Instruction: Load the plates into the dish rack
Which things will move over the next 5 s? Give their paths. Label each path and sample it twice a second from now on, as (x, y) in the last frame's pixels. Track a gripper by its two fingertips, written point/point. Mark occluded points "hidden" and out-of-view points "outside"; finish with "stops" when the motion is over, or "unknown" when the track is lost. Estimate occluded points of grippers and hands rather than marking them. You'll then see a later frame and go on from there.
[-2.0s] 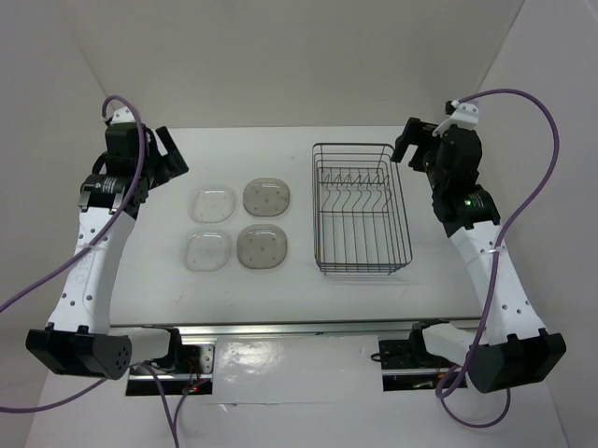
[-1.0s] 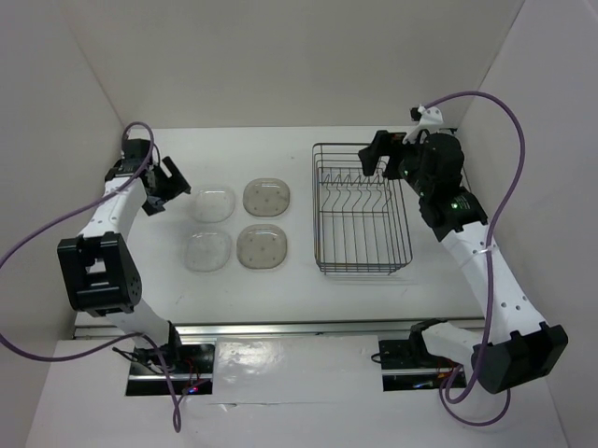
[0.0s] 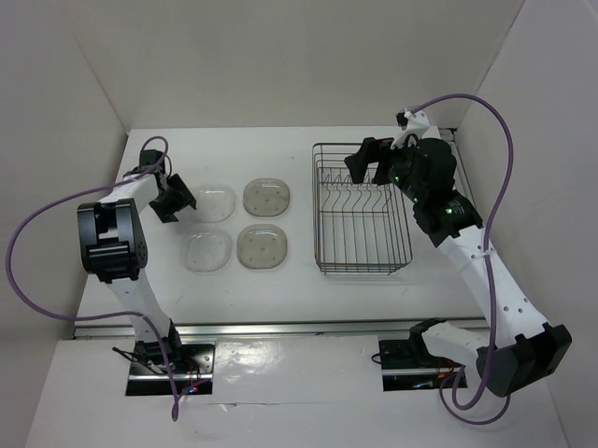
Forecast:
clear glass plate: (212, 204) (209, 201) (204, 193) (194, 179) (242, 161) (273, 172) (277, 173) (276, 173) (275, 172) (292, 153) (351, 144)
robot's left gripper: (178, 219)/(195, 208) (186, 216)/(193, 212) (182, 211)/(184, 209) (172, 190)/(172, 189) (216, 167)/(217, 166) (245, 172)/(246, 172) (249, 173)/(250, 173) (247, 174)/(248, 174) (246, 175)/(247, 175) (219, 175)/(246, 172) (143, 173)/(173, 156)
robot's right gripper: (346, 158)/(378, 153) (348, 157)/(380, 152) (348, 158)/(380, 152) (345, 159)/(377, 153) (324, 166)/(350, 155) (291, 182)/(310, 171) (288, 174)/(298, 169) (288, 173)/(300, 167) (295, 165)/(297, 164) (311, 148)/(313, 148) (378, 136)/(381, 136)

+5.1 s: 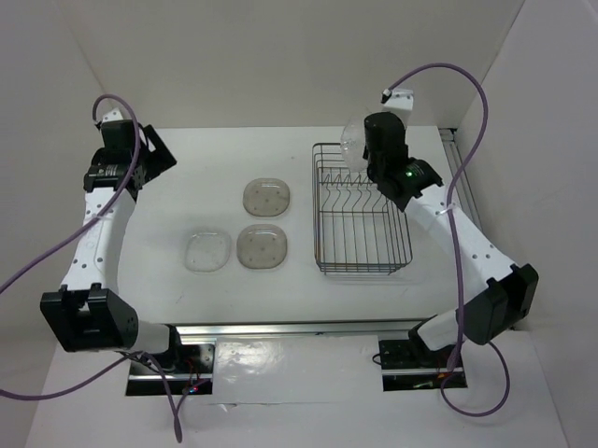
clear glass plate: (360, 143) (351, 166) (343, 172) (342, 173) (338, 178) (331, 184) stops
robot's left gripper: (140, 176)/(169, 159) (145, 185)/(172, 167) (149, 186)/(175, 168) (150, 186)/(176, 168) (150, 186)/(177, 169) (151, 186)/(177, 169) (154, 185)/(180, 168) (167, 182)/(192, 166) (171, 181)/(196, 167) (179, 180)/(203, 166) (218, 195)/(239, 184)
robot's right gripper: (380, 139)/(382, 140) (367, 160)/(369, 160) (360, 163)/(362, 163) (361, 163)/(363, 163) (357, 167)/(359, 167) (342, 174)/(364, 173) (331, 159)/(364, 158) (387, 129)/(428, 134) (374, 139)/(415, 143) (373, 140)/(414, 143) (362, 147)/(400, 148)

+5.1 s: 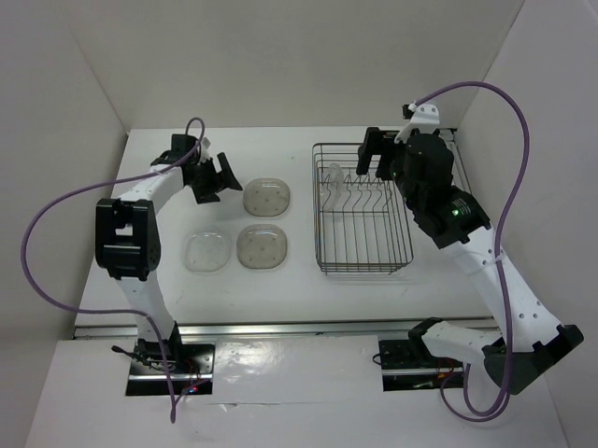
smoky brown glass plate: (266, 197) (266, 197) (266, 197) (265, 196) (261, 190) (245, 154) (268, 158) (290, 165) (294, 168) (301, 164) (337, 149)
robot's left gripper: (221, 199)/(242, 188) (231, 195)/(255, 188) (234, 202)/(255, 198) (241, 201)/(245, 201) (237, 197)/(239, 196) (218, 154)/(219, 154) (249, 157)/(250, 157) (265, 160)/(266, 160) (268, 162)/(269, 163) (253, 158)/(277, 162) (222, 150)/(251, 147)
robot's right gripper: (361, 148)/(399, 148) (356, 149)/(394, 147) (355, 150)/(392, 149) (355, 151)/(392, 149) (353, 152)/(390, 149) (346, 154)/(383, 150) (309, 166)/(339, 155) (307, 160)/(330, 151) (314, 156)/(321, 153) (323, 152)/(323, 152) (374, 142)/(374, 142)

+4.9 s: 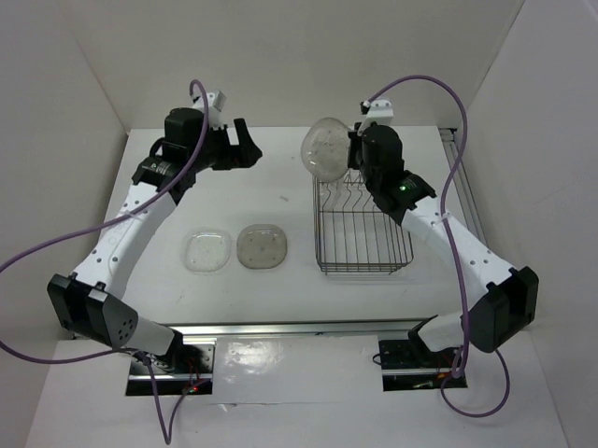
smoky brown glass plate: (327, 149) (376, 149) (369, 164) (353, 177) (345, 185) stops
robot's left gripper: (232, 153)/(261, 152) (211, 166)/(241, 160) (201, 165)/(231, 159) (201, 168)/(232, 161) (202, 168)/(232, 161) (204, 168)/(234, 161) (205, 168)/(235, 162) (178, 215)/(207, 202) (170, 248)/(200, 236) (172, 259)/(199, 248) (181, 259)/(189, 256)
robot's right gripper: (356, 142)/(356, 142) (404, 146)/(404, 146) (392, 158)/(392, 158) (376, 165)/(376, 165) (370, 168)/(372, 168) (355, 172)/(381, 169) (354, 158)/(386, 159) (338, 153)/(371, 150) (318, 183)/(347, 174) stops

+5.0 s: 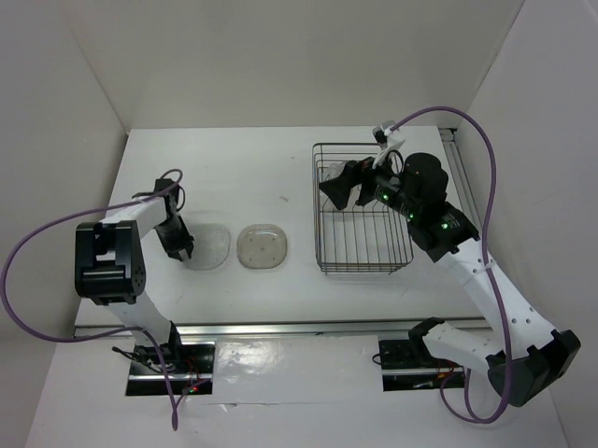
clear glass plate: (206, 246) (202, 236) (199, 190) (218, 175) (237, 183) (239, 184) (239, 183) (266, 171) (357, 138) (382, 156) (373, 169)
robot's left gripper: (181, 259)/(188, 256) (179, 246)/(179, 246) (178, 204)/(178, 204) (197, 188)/(197, 188) (214, 194)/(214, 194) (213, 193)/(213, 193) (212, 193)/(212, 193) (199, 196)/(224, 189) (189, 208)/(215, 196) stops
robot's right gripper: (320, 183)/(347, 171) (320, 185)/(347, 171) (313, 185)/(338, 171) (259, 198)/(280, 182) (243, 184)/(262, 171) (248, 178)/(262, 169) (259, 168)/(259, 168) (278, 159)/(278, 158) (387, 128)/(387, 128) (408, 150)/(409, 150) (395, 162)/(396, 162)

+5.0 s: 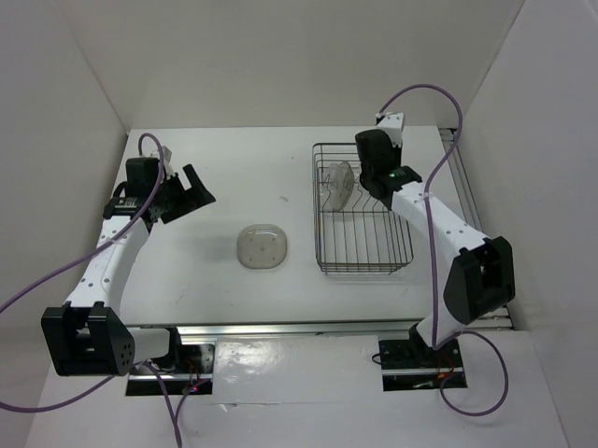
clear glass plate: (373, 170) (366, 176) (357, 184) stops
smoky brown glass plate: (262, 246) (262, 246) (262, 246) (262, 246) (262, 246) (261, 246) (260, 246) (256, 246) (248, 215) (263, 206) (267, 207)
robot's left gripper: (188, 210)/(213, 198) (188, 210)/(213, 198) (188, 210)/(213, 198) (188, 211)/(214, 199) (207, 224)/(231, 213) (221, 243)/(246, 238) (226, 249)/(241, 248) (232, 246)/(235, 246) (217, 198)/(218, 198) (238, 205)/(238, 205) (242, 205)/(242, 205)
robot's right gripper: (394, 163)/(394, 163) (386, 167)/(386, 167) (370, 170)/(383, 170) (359, 163)/(386, 163) (353, 138)/(388, 139) (337, 150)/(370, 147) (338, 149)/(371, 145) (337, 150)/(370, 146) (310, 176)/(336, 163) (290, 193)/(306, 180) (293, 192)/(294, 191)

